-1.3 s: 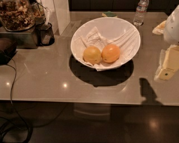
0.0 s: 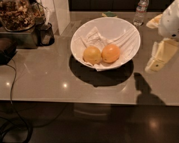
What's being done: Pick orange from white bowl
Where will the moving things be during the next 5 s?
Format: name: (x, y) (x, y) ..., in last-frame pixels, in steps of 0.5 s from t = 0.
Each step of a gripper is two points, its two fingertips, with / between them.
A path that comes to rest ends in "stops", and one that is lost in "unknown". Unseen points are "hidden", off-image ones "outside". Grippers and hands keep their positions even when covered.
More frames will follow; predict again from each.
robot gripper: (149, 71)/(148, 25) (143, 66)/(142, 24) (138, 64)/(138, 23) (132, 59)/(134, 25) (129, 56)/(131, 27) (125, 56)/(125, 25) (120, 57)/(118, 26) (115, 58)/(112, 29) (110, 61)/(107, 34) (106, 62)/(103, 39) (104, 63)/(102, 41)

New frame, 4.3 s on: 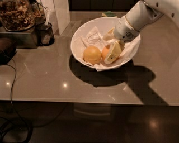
bright orange: (111, 53) (111, 53) (111, 53) (111, 53) (110, 54) (111, 55) (113, 53) (115, 50) (120, 46) (128, 42) (143, 42)
robot gripper: (107, 62)/(104, 39) (104, 63)/(102, 40) (107, 64)/(105, 42) (110, 65)/(108, 43) (108, 64)/(108, 46) (108, 63)/(107, 48) (110, 61)/(109, 46) (112, 58)/(112, 43) (117, 54)/(116, 38) (124, 51)/(124, 33) (139, 53)/(139, 32)

